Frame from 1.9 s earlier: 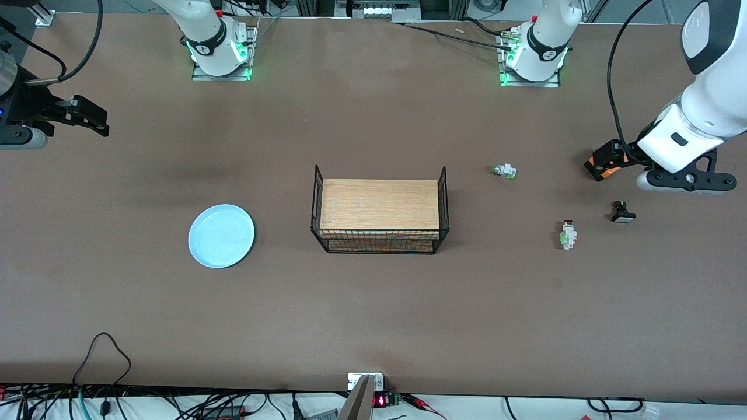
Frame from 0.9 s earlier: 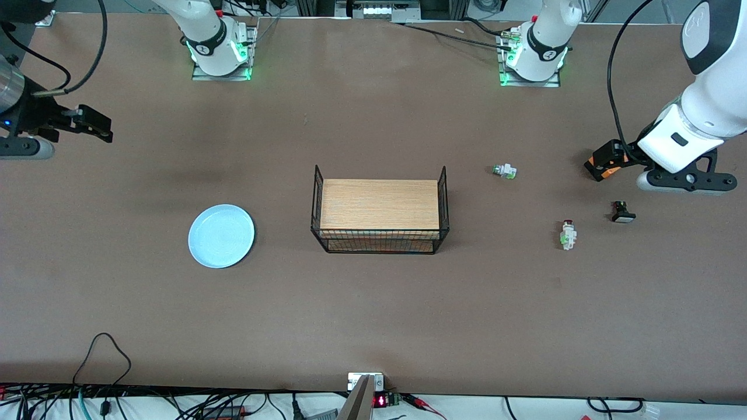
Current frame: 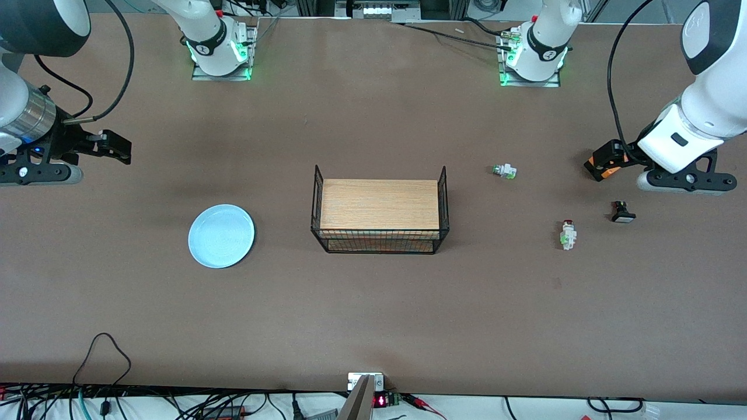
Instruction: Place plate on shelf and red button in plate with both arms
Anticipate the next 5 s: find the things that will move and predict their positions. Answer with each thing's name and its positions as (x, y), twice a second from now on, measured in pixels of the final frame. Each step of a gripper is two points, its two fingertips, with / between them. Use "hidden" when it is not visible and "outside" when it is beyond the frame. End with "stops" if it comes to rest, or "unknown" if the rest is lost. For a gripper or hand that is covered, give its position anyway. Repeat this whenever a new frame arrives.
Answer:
robot's right gripper: (78, 160)/(126, 160) (90, 186)/(135, 187) (126, 197)/(165, 207) (135, 199)/(173, 209) (135, 217)/(171, 226) (150, 232)/(183, 239) (160, 243)/(193, 245) (166, 247)/(198, 247) (173, 251)/(204, 249) (178, 252)/(208, 250) (183, 252)/(207, 250)

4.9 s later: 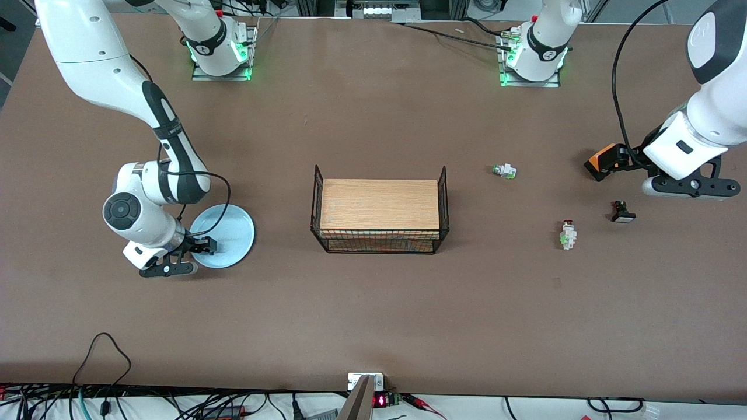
light blue plate: (222, 236) (222, 236) (222, 236) (220, 240) (218, 245) (214, 247) (205, 239) (195, 225) (220, 202) (269, 193) (318, 183)
robot's right gripper: (180, 252)/(208, 250) (185, 251)/(201, 250) (184, 249)/(197, 248) (188, 243)/(191, 243) (187, 243)/(188, 243) (176, 245)/(177, 245) (165, 236)/(166, 236) (154, 220)/(155, 220) (178, 190)/(179, 190) (226, 173)/(226, 174) (282, 160)/(282, 160)

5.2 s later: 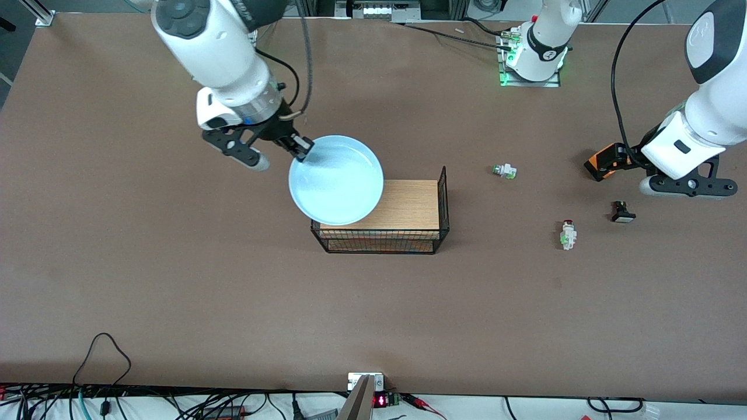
light blue plate: (336, 180) (364, 195) (374, 198) (369, 187) (366, 177) (371, 178) (374, 184) (377, 191) (378, 194) stops
robot's right gripper: (302, 158)/(303, 158) (332, 172)/(333, 173) (341, 178)/(342, 179) (326, 164)/(327, 165) (335, 154)/(336, 155) (338, 156)/(339, 157) (342, 166)/(343, 166) (346, 171)/(347, 172) (347, 175)/(348, 175) stops

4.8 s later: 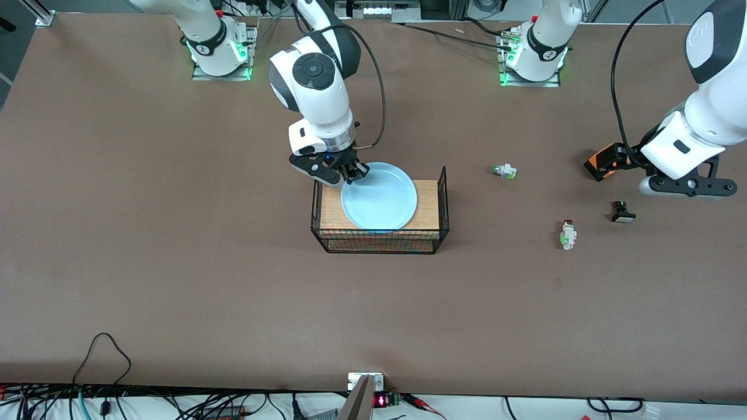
robot's left gripper: (600, 173)/(645, 175) (600, 173)/(645, 175) (600, 173)/(644, 176) (600, 173)/(645, 176) (600, 173)/(645, 176) (600, 173)/(645, 176) (594, 164)/(637, 167) (589, 176)/(629, 178) (577, 193)/(613, 199) (558, 226)/(590, 233) (551, 231)/(582, 238)
robot's right gripper: (348, 180)/(349, 180) (346, 180)/(351, 182) (338, 178)/(354, 186) (333, 174)/(364, 187) (326, 166)/(357, 184) (279, 164)/(315, 180) (197, 185)/(241, 187) (130, 194)/(178, 189) (81, 185)/(130, 183) (67, 169)/(114, 169) (81, 173)/(128, 171)

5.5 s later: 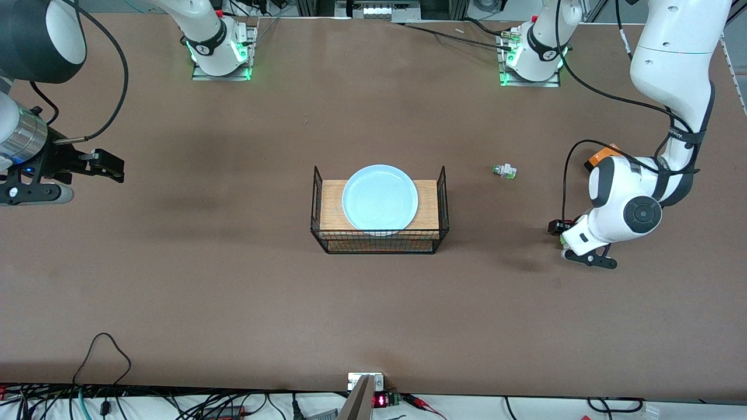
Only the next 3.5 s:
red button with white-green body: (567, 234) (560, 234) (538, 227) (493, 207) hidden hidden hidden (384, 194)
robot's left gripper: (553, 231)/(580, 237) (558, 235)/(569, 237) (543, 224)/(556, 229) (458, 186)/(472, 191) (377, 172)/(390, 175) (375, 191)/(388, 194) (371, 188)/(408, 194) (467, 188)/(510, 190)
robot's right gripper: (70, 179)/(119, 178) (73, 180)/(122, 178) (82, 172)/(129, 171) (78, 156)/(125, 157) (67, 152)/(114, 152) (63, 138)/(110, 139) (63, 147)/(111, 148) (70, 155)/(118, 155)

